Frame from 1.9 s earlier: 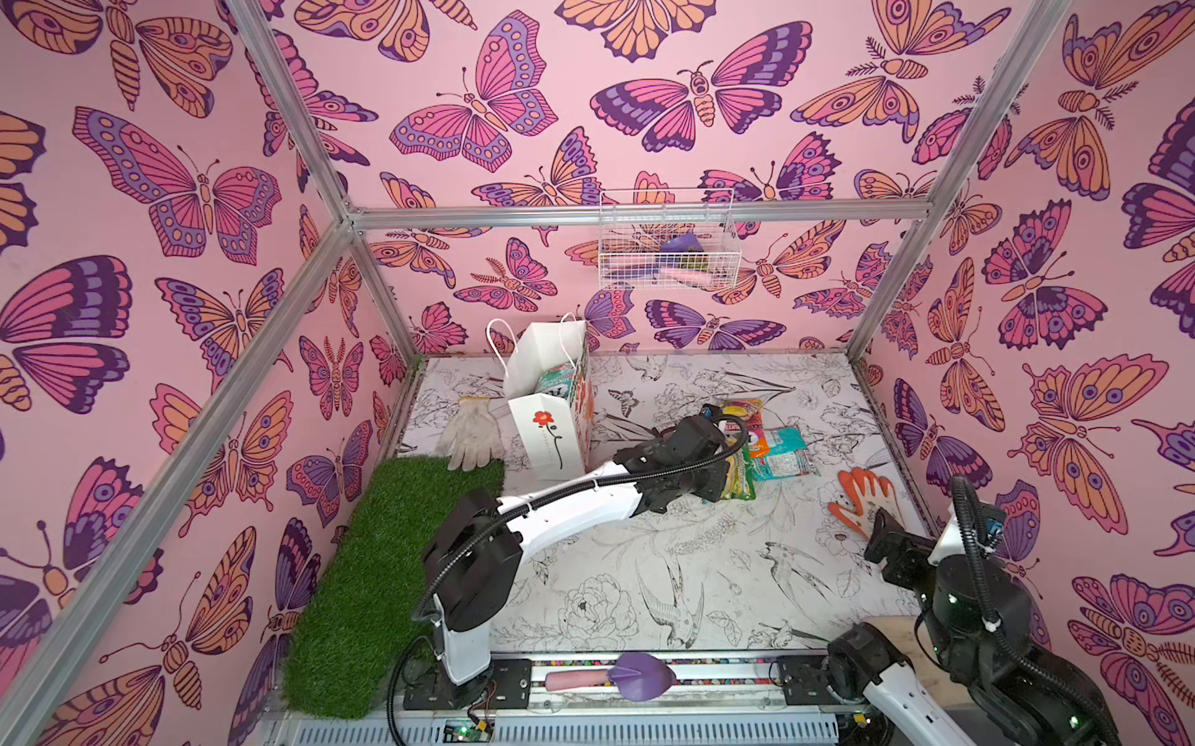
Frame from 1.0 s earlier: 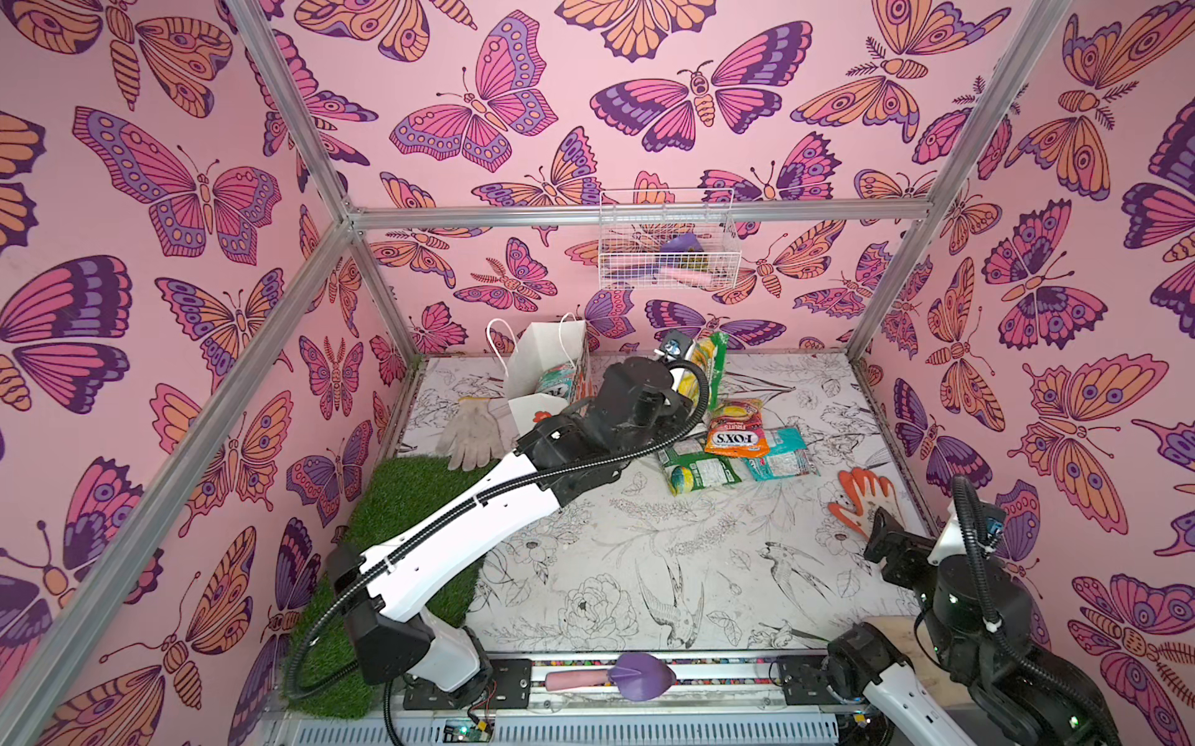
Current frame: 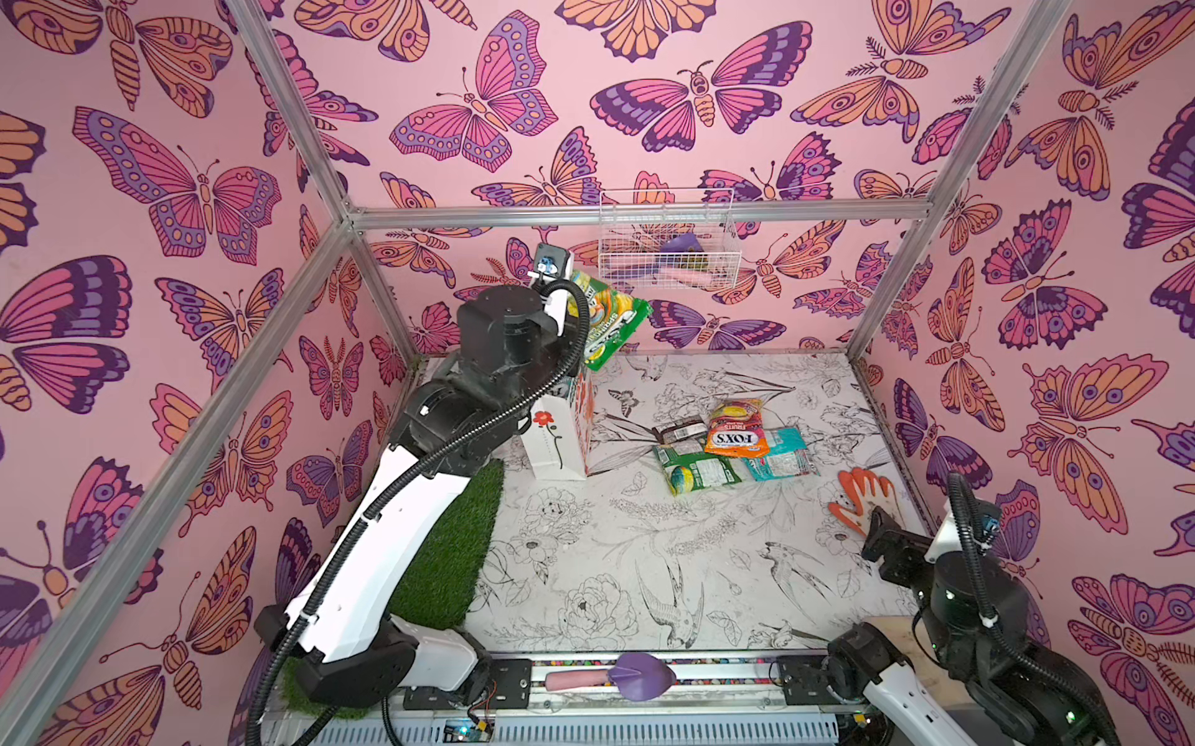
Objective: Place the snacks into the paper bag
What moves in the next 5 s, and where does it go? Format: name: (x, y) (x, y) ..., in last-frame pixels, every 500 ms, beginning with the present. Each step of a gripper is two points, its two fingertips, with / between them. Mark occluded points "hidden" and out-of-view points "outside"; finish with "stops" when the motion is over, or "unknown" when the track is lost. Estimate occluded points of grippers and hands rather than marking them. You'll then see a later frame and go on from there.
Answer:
green and yellow snack packet: (605, 317) (569, 301) (547, 303) (543, 319) (552, 337) (556, 349) (545, 386) hidden hidden (545, 386) (545, 386)
robot's left gripper: (565, 305)/(566, 305) (531, 277)/(532, 277) (502, 274)/(504, 274) (515, 293)/(516, 293) (520, 306)/(521, 306) (525, 311)/(533, 312) (532, 307)/(546, 310) (583, 310)/(604, 319) (638, 343)/(666, 363) (671, 404)/(695, 427) (672, 441)/(695, 463)

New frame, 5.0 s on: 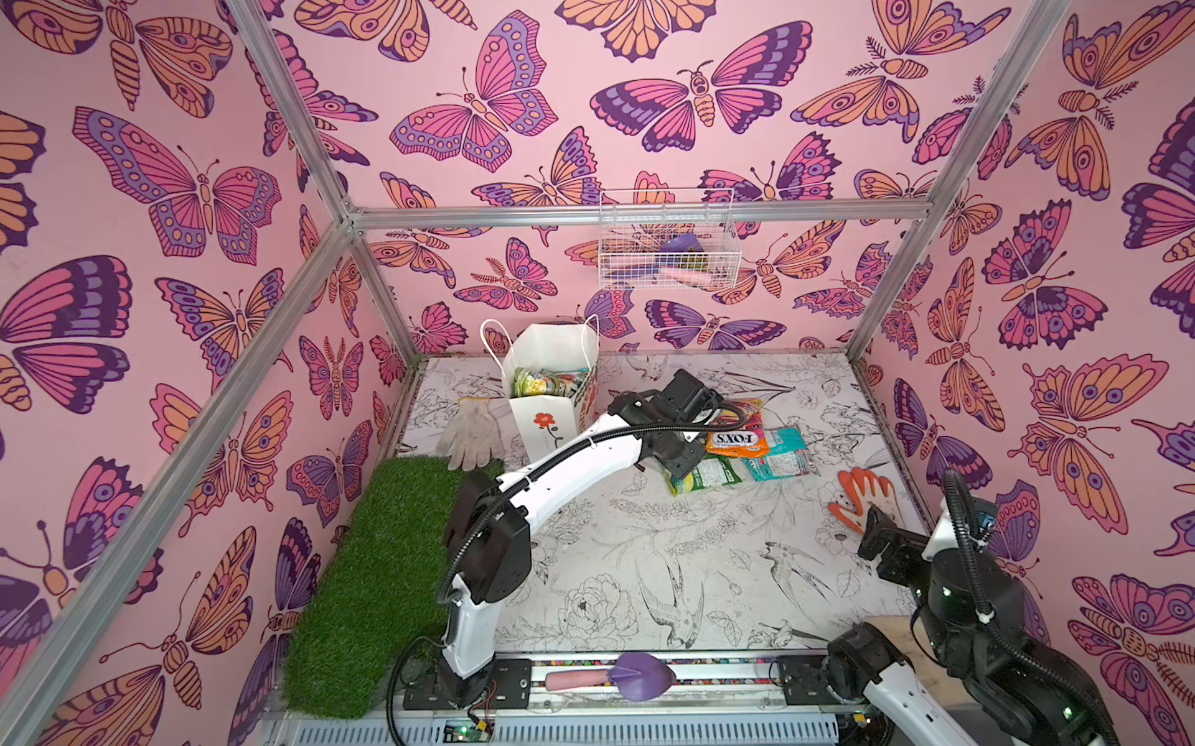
robot's left gripper: (672, 440)/(695, 463) (675, 454)/(697, 477) (680, 465)/(701, 489) (680, 468)/(701, 493) (680, 472)/(700, 498) (680, 475)/(699, 501) (679, 473)/(697, 499) (676, 473)/(693, 500) (674, 473)/(688, 499) (673, 475)/(683, 494) (677, 481)/(679, 485)

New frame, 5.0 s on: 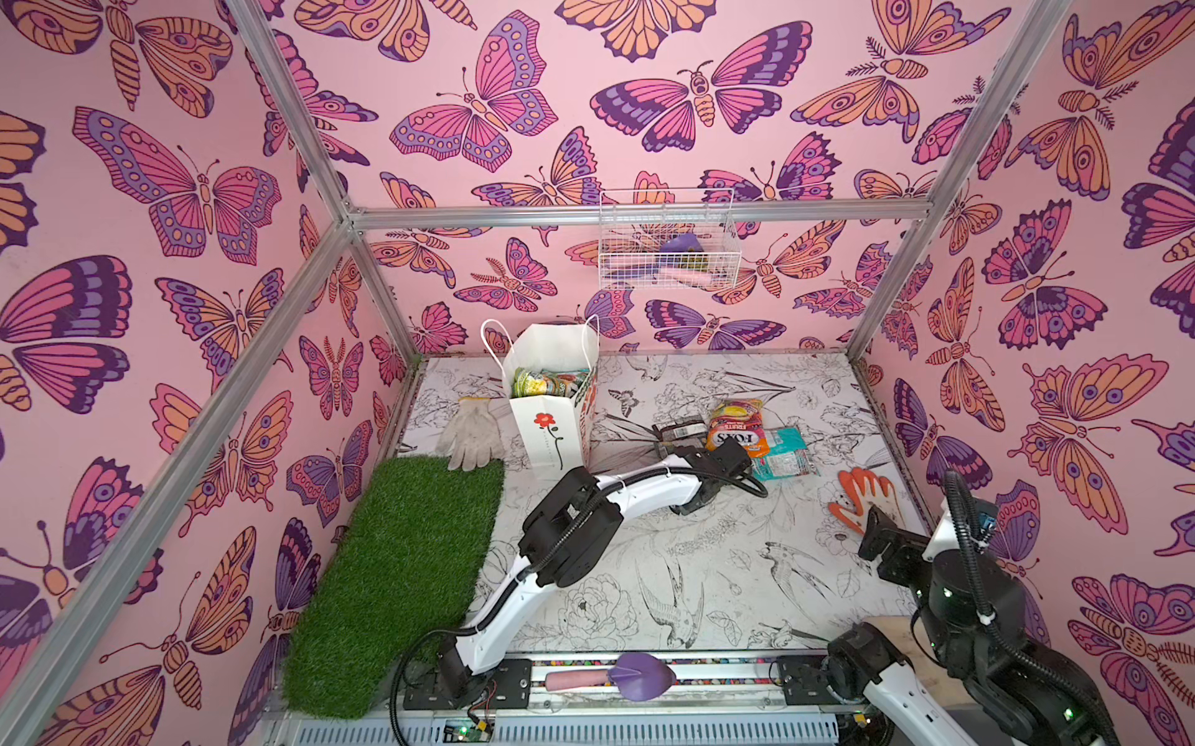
green and yellow snack packet: hidden hidden hidden (724, 463) (728, 452) (730, 437) (726, 418) (708, 392) (684, 367) (656, 350) (632, 336)
robot's left gripper: (677, 481)/(679, 485) (682, 480)/(684, 482) (687, 475)/(687, 476) (691, 470)/(691, 471) (701, 463)/(701, 464) (698, 450)/(699, 451) (696, 438)/(696, 438) (678, 415)/(679, 416) (657, 398)/(657, 398) (633, 382)/(634, 382) (611, 369)/(612, 369)

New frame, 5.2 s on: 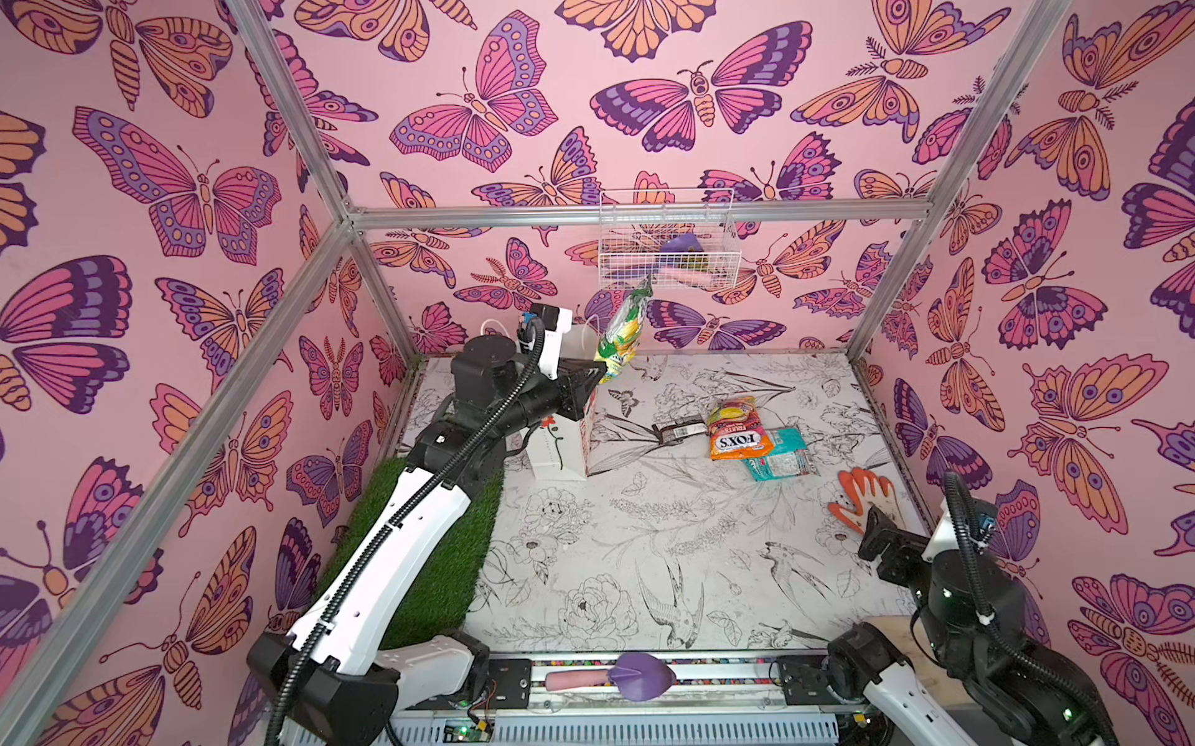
green and yellow snack packet: (624, 330) (588, 322) (566, 315) (554, 316) (551, 323) (553, 334) (553, 336) (570, 382) stops
robot's left gripper: (605, 366)/(606, 366) (576, 355)/(577, 355) (556, 350)/(556, 350) (551, 352)/(552, 352) (556, 355)/(556, 354) (557, 359)/(558, 359) (556, 361)/(560, 359) (554, 360)/(565, 355) (553, 360)/(568, 354) (575, 359)/(589, 352) (579, 369)/(593, 360)

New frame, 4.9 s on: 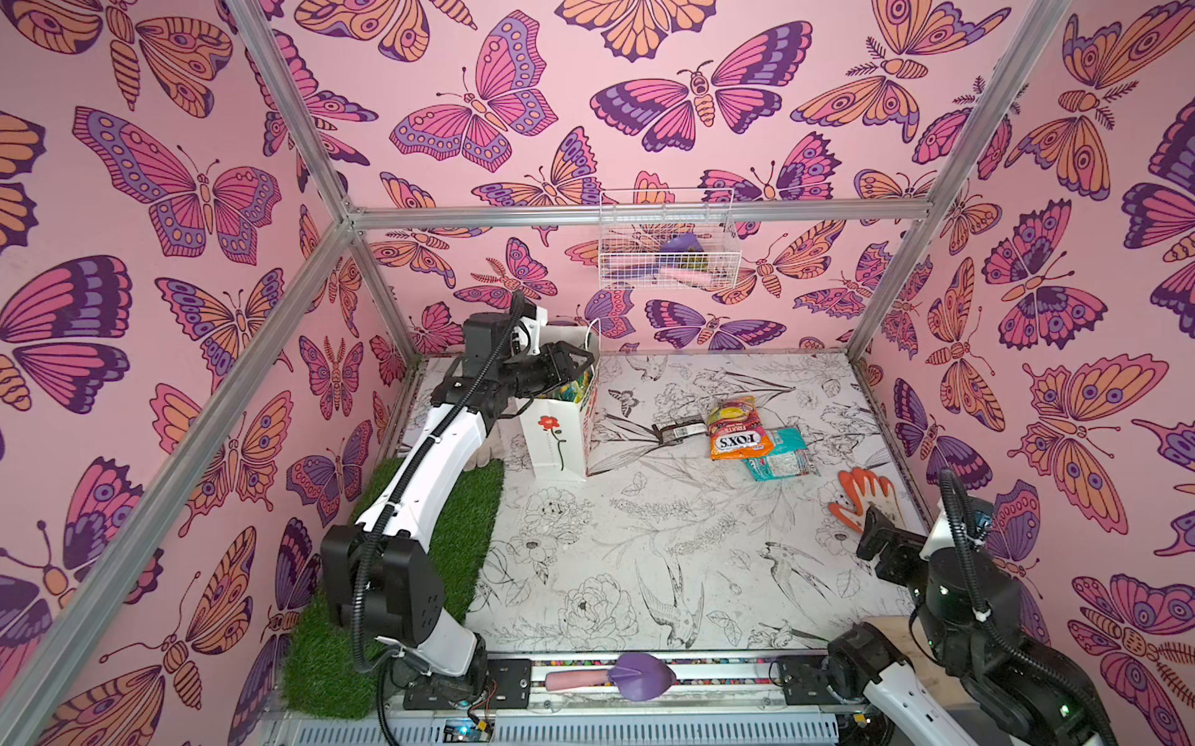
robot's left gripper: (580, 366)/(594, 358) (572, 372)/(587, 362) (576, 353)/(595, 350) (548, 382)/(571, 384) (527, 431)/(552, 433) (511, 464)/(538, 468) (507, 491)/(535, 496) (503, 499)/(531, 504) stops
robot's right gripper: (869, 509)/(936, 529) (870, 509)/(936, 529) (870, 509)/(936, 529) (813, 500)/(876, 509) (779, 487)/(837, 494) (761, 473)/(815, 480) (760, 459)/(809, 473) (763, 447)/(803, 467) (754, 444)/(788, 463) (752, 435)/(779, 451) (749, 434)/(773, 447)

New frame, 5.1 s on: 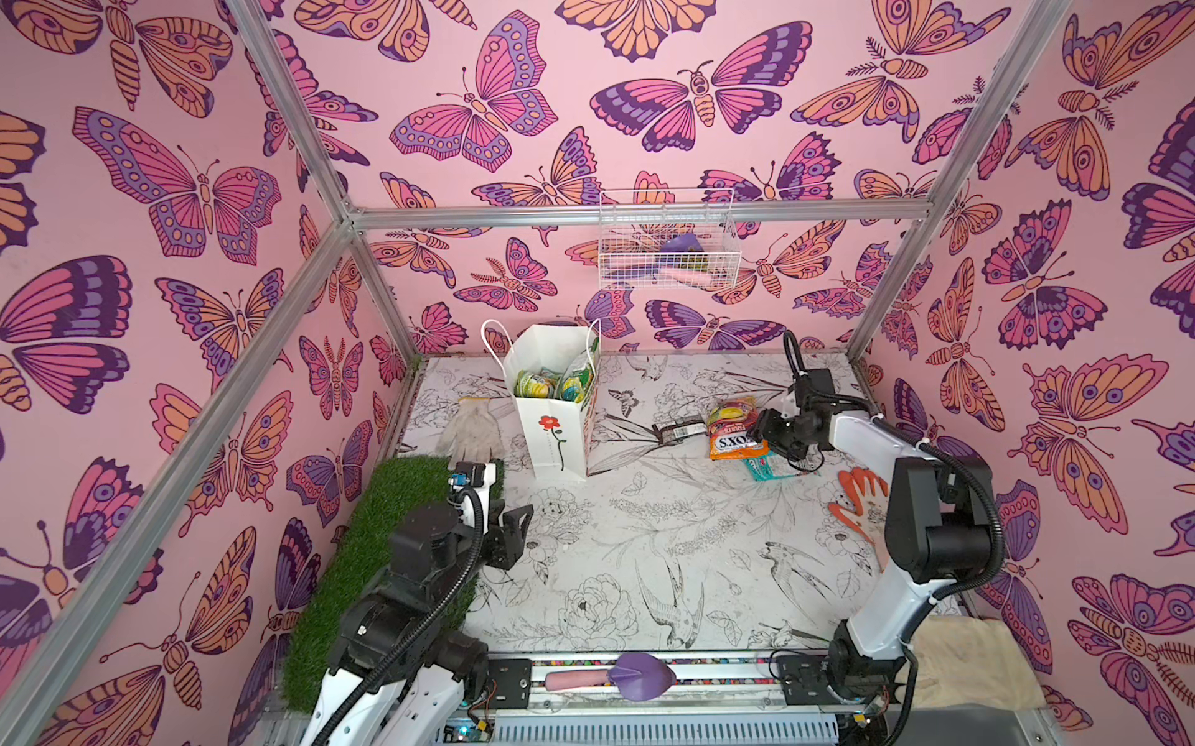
orange Fox's candy packet: (738, 429) (736, 429) (734, 428) (730, 426) (719, 423) (708, 420) (689, 400) (665, 390) (629, 388) (587, 389) (570, 386)
robot's right gripper: (748, 434)/(771, 447) (746, 436)/(766, 447) (753, 443)/(755, 443) (743, 427)/(744, 427) (739, 416)/(740, 416) (728, 405)/(729, 405) (707, 383)/(708, 383) (686, 370)/(687, 370) (650, 368)/(651, 367) (598, 366)/(599, 365) (567, 367)/(568, 366)

